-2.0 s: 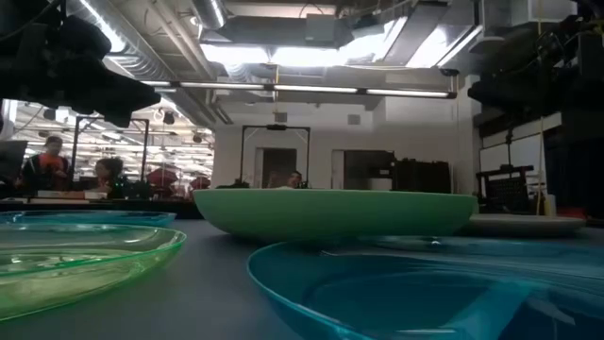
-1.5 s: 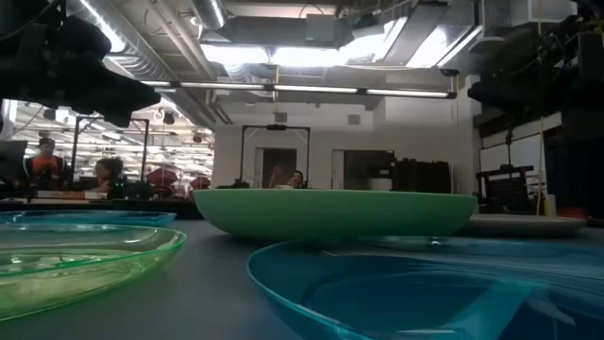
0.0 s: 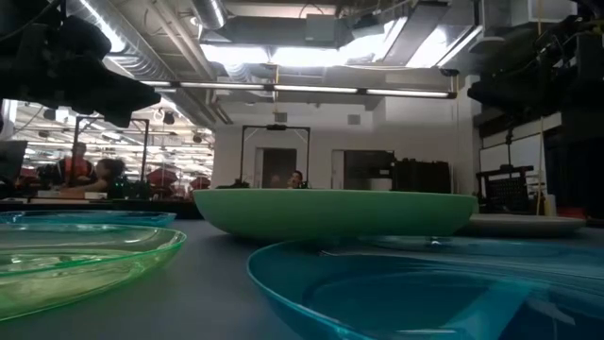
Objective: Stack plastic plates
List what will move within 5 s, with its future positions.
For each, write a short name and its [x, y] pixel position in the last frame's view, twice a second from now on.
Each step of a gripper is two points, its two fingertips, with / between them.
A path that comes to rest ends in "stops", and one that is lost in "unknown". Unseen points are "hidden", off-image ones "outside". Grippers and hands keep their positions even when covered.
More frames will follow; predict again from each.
robot's right gripper: [475, 99]/[472, 103] [475, 99]/[472, 103] [475, 99]/[472, 105] [478, 92]/[469, 110] [481, 62]/[468, 89] [442, 50]/[436, 77] [366, 66]/[371, 87] [319, 89]/[329, 107] [312, 139]/[322, 154] [312, 181]/[323, 192] [318, 188]/[329, 196]

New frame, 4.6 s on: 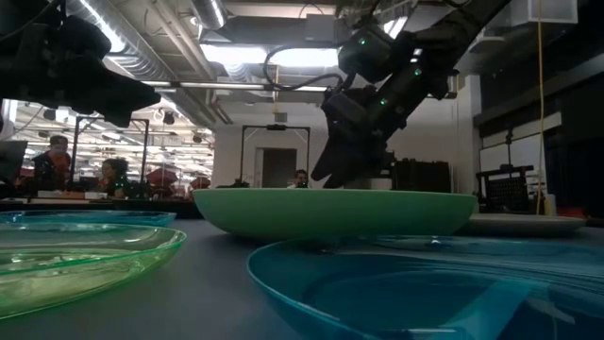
opaque light green plate: [335, 213] [335, 213] [335, 213] [335, 213] [335, 213] [326, 213] [314, 213] [329, 191] [345, 150] [392, 108] [446, 117]
translucent blue plate: [447, 293] [447, 293] [447, 293] [447, 293] [447, 293] [447, 293] [447, 293] [453, 295] [459, 297] stops
robot's right gripper: [313, 183]/[324, 193] [319, 189]/[330, 198] [322, 217]/[332, 223] [321, 217]/[330, 223] [324, 220]/[329, 222] [325, 220]/[327, 221] [325, 219]/[325, 219] [326, 191]/[326, 191] [340, 155]/[340, 155] [377, 138]/[377, 138] [419, 142]/[419, 142]

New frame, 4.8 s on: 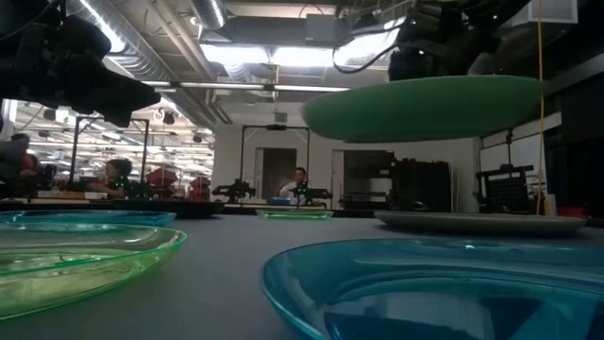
opaque light green plate: [425, 110] [478, 128] [484, 147] [484, 178] [476, 192] [475, 198] [477, 205] stops
robot's left gripper: [158, 98]/[152, 92] [158, 98]/[152, 93] [158, 98]/[152, 92] [158, 98]/[152, 92] [158, 98]/[152, 93] [158, 98]/[152, 93] [158, 98]/[152, 92] [158, 98]/[152, 93] [158, 98]/[152, 92] [167, 83]/[164, 77] [169, 63]/[167, 57]
robot's right gripper: [401, 138]/[401, 138] [438, 150]/[438, 150] [451, 158]/[451, 158] [458, 180]/[458, 180] [458, 192]/[458, 192] [463, 196]/[463, 197] stops

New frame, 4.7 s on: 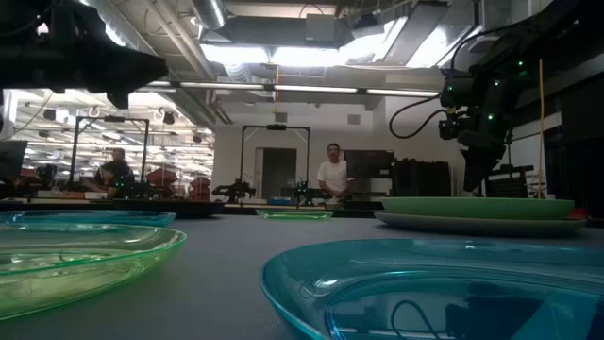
black plate: [168, 209] [168, 209] [168, 209] [168, 209] [168, 209] [168, 209] [168, 209] [168, 209] [168, 206] [168, 206] [181, 205]
robot's left gripper: [168, 69]/[165, 62] [174, 66]/[172, 59] [199, 75]/[200, 69] [228, 92]/[231, 87] [225, 133]/[229, 131] [212, 172]/[216, 172] [204, 199]/[208, 201] [202, 201]/[207, 203] [197, 214]/[202, 217] stops

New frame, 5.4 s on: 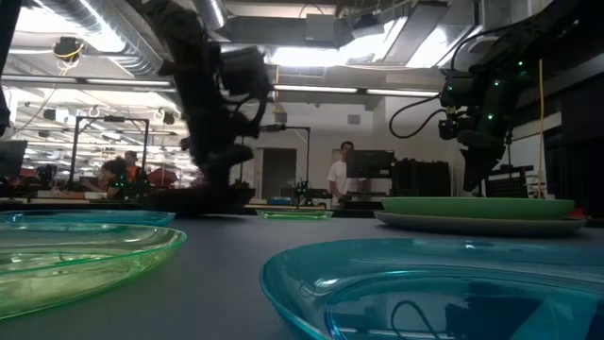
black plate: [198, 200] [254, 160] [283, 140] [295, 134] [298, 135] [297, 135] [294, 135] [289, 150] [291, 151] [295, 150] [302, 145]
robot's left gripper: [227, 197]/[227, 197] [280, 146]/[280, 147] [291, 134]/[291, 134] [293, 132]/[293, 132] [294, 132]/[294, 133] [294, 132]/[294, 132] [291, 130]/[291, 130] [287, 155]/[287, 155] [292, 156]/[292, 156] [299, 154]/[298, 154] [304, 148]/[304, 149]
robot's right gripper: [464, 197]/[466, 198] [464, 197]/[466, 198] [441, 185]/[444, 188] [409, 154]/[413, 160] [373, 127]/[376, 134] [361, 118]/[364, 125] [362, 121]/[366, 128] [360, 121]/[364, 128] [348, 143]/[353, 148] [347, 138]/[351, 144] [349, 143]/[354, 149]

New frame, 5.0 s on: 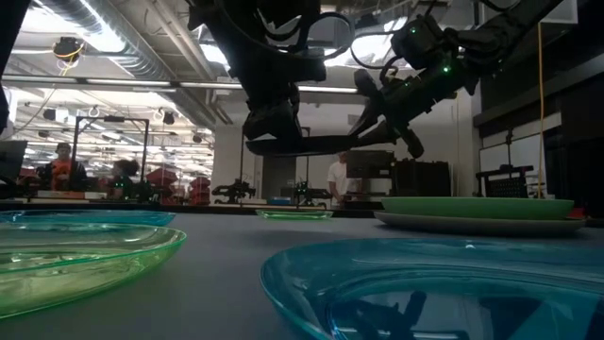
black plate: [302, 145] [306, 142] [309, 137] [311, 132] [316, 129] [324, 124] [332, 119] [353, 97] [406, 102] [429, 130] [453, 159]
robot's left gripper: [304, 148]/[304, 149] [309, 144]/[309, 145] [312, 142]/[312, 142] [313, 140]/[312, 143] [317, 142]/[317, 146] [326, 132]/[325, 136] [329, 125]/[327, 130] [326, 127]/[326, 131] [325, 131]/[325, 135] stops
robot's right gripper: [349, 143]/[354, 149] [345, 142]/[349, 148] [346, 143]/[348, 147] [348, 145]/[348, 145] [349, 146]/[349, 146] [355, 149]/[355, 149] [362, 144]/[362, 144] [380, 129]/[380, 129] [428, 127]/[428, 127] [475, 162]/[475, 162] [484, 182]/[484, 182]

